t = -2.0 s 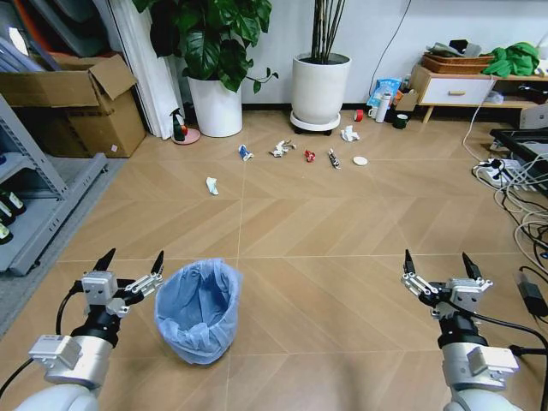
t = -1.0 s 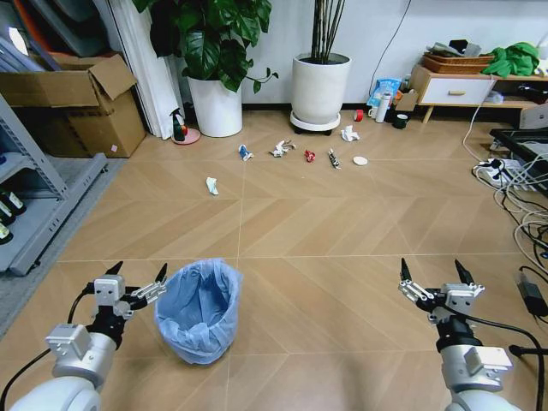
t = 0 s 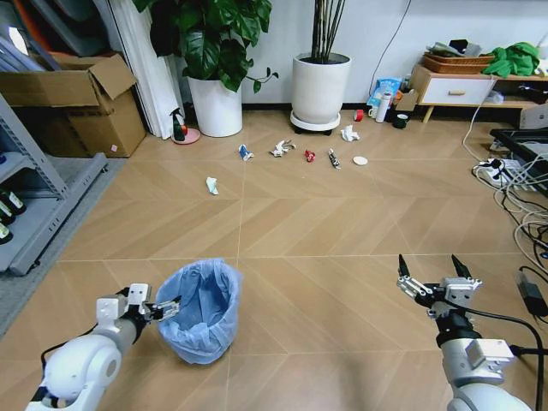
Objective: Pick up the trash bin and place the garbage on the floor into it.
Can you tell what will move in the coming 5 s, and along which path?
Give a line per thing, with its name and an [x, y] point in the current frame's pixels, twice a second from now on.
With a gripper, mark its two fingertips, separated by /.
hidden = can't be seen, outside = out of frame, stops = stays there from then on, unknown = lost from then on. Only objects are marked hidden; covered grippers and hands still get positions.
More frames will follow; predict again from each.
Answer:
trash bin with blue liner: [198, 311] [198, 311] [198, 311] [203, 311] [204, 313] [190, 298] [191, 298] [193, 298] [196, 297] [199, 298] [200, 299]
light blue face mask: [211, 186] [211, 186] [211, 186] [211, 186] [211, 186] [211, 186] [214, 190] [219, 198] [228, 210] [245, 227] [263, 251]
crushed blue and white paper cup: [246, 153] [246, 153] [246, 153] [246, 153] [246, 153] [246, 153] [249, 157] [253, 162] [262, 170] [278, 182] [295, 198]
crumpled white and brown paper: [283, 148] [283, 148] [283, 148] [283, 148] [283, 148] [283, 148] [286, 151] [291, 157] [302, 165] [319, 177] [339, 192]
robot's left gripper: [147, 298]/[179, 298] [150, 295]/[181, 295] [152, 295]/[176, 295] [167, 298]/[174, 297] [172, 297]/[172, 297] [149, 284]/[150, 284] [150, 289]/[150, 289] [155, 288]/[155, 288] [157, 287]/[157, 287] stops
robot's right gripper: [448, 257]/[403, 257] [447, 260]/[402, 260] [448, 263]/[403, 262] [451, 262]/[404, 261] [453, 260]/[407, 259] [467, 251]/[419, 247] [466, 247]/[417, 245] [464, 248]/[416, 246] stops

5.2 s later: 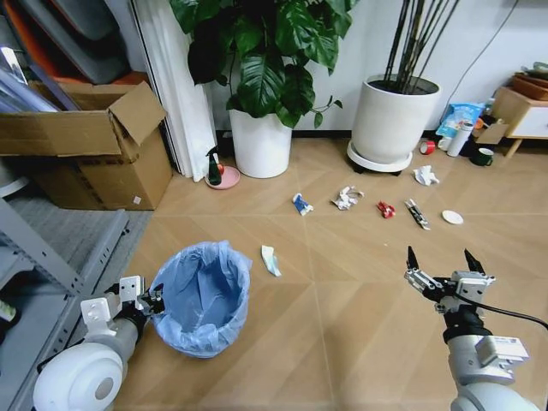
trash bin with blue liner: [200, 299] [201, 301] [200, 300] [198, 300] [198, 300] [200, 300] [201, 300] [202, 301] [204, 300] [207, 292] [212, 281]
light blue face mask: [271, 260] [289, 295] [288, 296] [288, 297] [287, 297] [287, 297] [286, 297] [290, 277] [296, 236] [278, 185] [221, 214]
crushed blue and white paper cup: [302, 205] [319, 227] stops
crumpled white and brown paper: [347, 198] [368, 219] stops
robot's left gripper: [161, 287]/[161, 287] [161, 289]/[161, 289] [167, 283]/[167, 283] [159, 286]/[159, 286] [157, 288]/[157, 288] [158, 289]/[158, 289] [159, 288]/[159, 288] [159, 287]/[160, 287] [166, 286]/[167, 286] [173, 273]/[173, 273] [184, 255]/[184, 255]
robot's right gripper: [461, 251]/[413, 249] [455, 254]/[408, 252] [401, 261]/[367, 267] [327, 276]/[304, 283] [300, 292]/[279, 302] [297, 297]/[279, 305] [291, 303]/[285, 305] [291, 301]/[291, 301] [310, 243]/[310, 243] [298, 182]/[298, 182] [213, 231]/[213, 231]

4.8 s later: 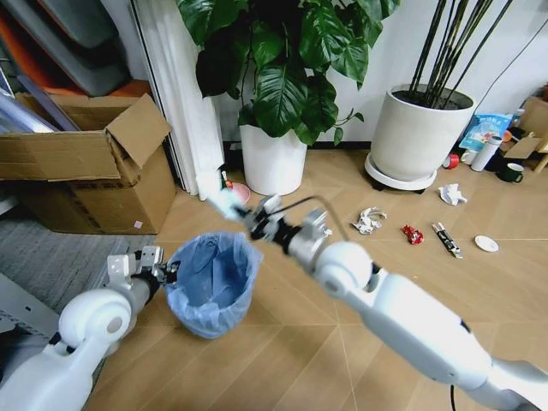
trash bin with blue liner: [212, 283] [212, 276] [212, 273] [215, 284] [217, 285] [220, 286] [221, 286] [223, 286] [226, 288] [230, 295] [232, 301]
light blue face mask: [223, 198] [220, 238] [217, 273] [217, 285] [218, 287] [220, 289] [221, 291] [222, 292] [225, 294] [228, 299] [230, 305]
crushed blue and white paper cup: [319, 228] [319, 228] [319, 228] hidden [320, 231] [325, 252] [331, 281] [337, 307] [340, 319] [318, 319] [308, 319]
crumpled white and brown paper: [368, 220] [368, 220] [368, 220] [368, 220] [370, 223] [379, 241] [390, 263] [399, 284] [404, 295] [382, 303] [373, 304]
robot's left gripper: [177, 265]/[177, 265] [182, 253]/[182, 253] [182, 252]/[182, 252] [179, 264]/[179, 264] [182, 264]/[182, 264] [183, 265]/[184, 265] [186, 266]/[186, 266] [187, 266]/[188, 266] [190, 267]/[190, 267] [193, 272]/[194, 272] [193, 275]/[193, 275]
robot's right gripper: [239, 201]/[239, 201] [213, 242]/[210, 244] [225, 221]/[207, 232] [325, 204]/[295, 210] [356, 219]/[326, 222] [356, 221]/[325, 224] [361, 225]/[330, 227] [363, 232]/[332, 235] [367, 242]/[336, 245] [373, 247]/[341, 250] [374, 272]/[346, 282]

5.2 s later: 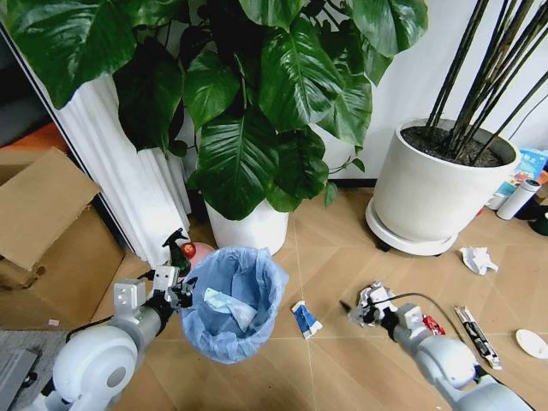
crushed blue and white paper cup: [306, 319] [306, 319] [304, 319] [301, 319] [308, 305] [319, 268] [303, 237] [267, 242] [250, 257] [242, 287] [240, 307]
robot's left gripper: [195, 280]/[195, 280] [190, 279]/[190, 279] [188, 279]/[188, 279] [187, 276]/[187, 276] [187, 276]/[187, 276] [188, 278]/[188, 278] [190, 280]/[190, 280] [205, 276]/[205, 276] [209, 275]/[209, 275] [207, 272]/[208, 272] [204, 274]/[204, 274]
robot's right gripper: [364, 289]/[340, 302] [332, 302]/[312, 316] [310, 308]/[291, 321] [300, 316]/[291, 321] [302, 305]/[302, 305] [319, 260]/[318, 260] [305, 223]/[305, 223] [256, 243]/[256, 243] [250, 249]/[242, 256] [252, 246]/[228, 265] [275, 228]/[246, 245]

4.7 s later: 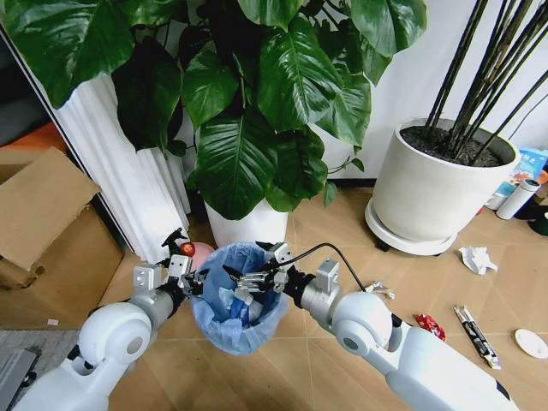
crumpled white and brown paper: [371, 304] [371, 304] [371, 304] [371, 304] [369, 303] [366, 300] [353, 286] [335, 265] [315, 251] [287, 267] [260, 282]
robot's right gripper: [254, 245]/[227, 266] [322, 219]/[293, 230] [395, 276]/[367, 277] [389, 304]/[364, 300] [375, 308]/[352, 303] [367, 305]/[357, 303] [364, 296]/[364, 296] [375, 265]/[375, 265] [302, 263]/[302, 263] [254, 263]/[254, 263] [252, 268]/[245, 273]

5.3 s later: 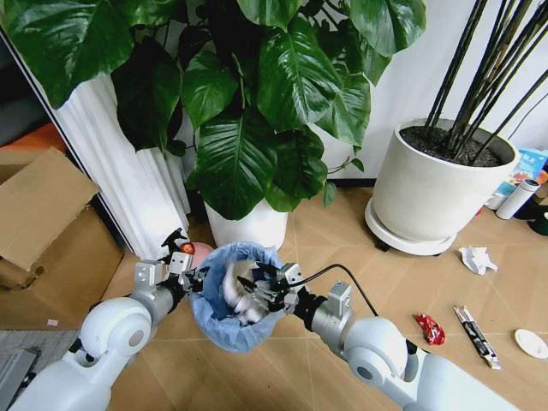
crumpled white and brown paper: [243, 292] [241, 297] [239, 301] [241, 303] [243, 304] stops
robot's right gripper: [258, 267]/[241, 280] [293, 241]/[264, 260] [359, 235]/[328, 247] [383, 239]/[350, 247] [389, 241]/[356, 249] [387, 245]/[355, 252] [389, 248]/[357, 255] [395, 268]/[364, 276] [373, 312]/[349, 326] [341, 326]/[319, 340] [323, 319]/[302, 331]

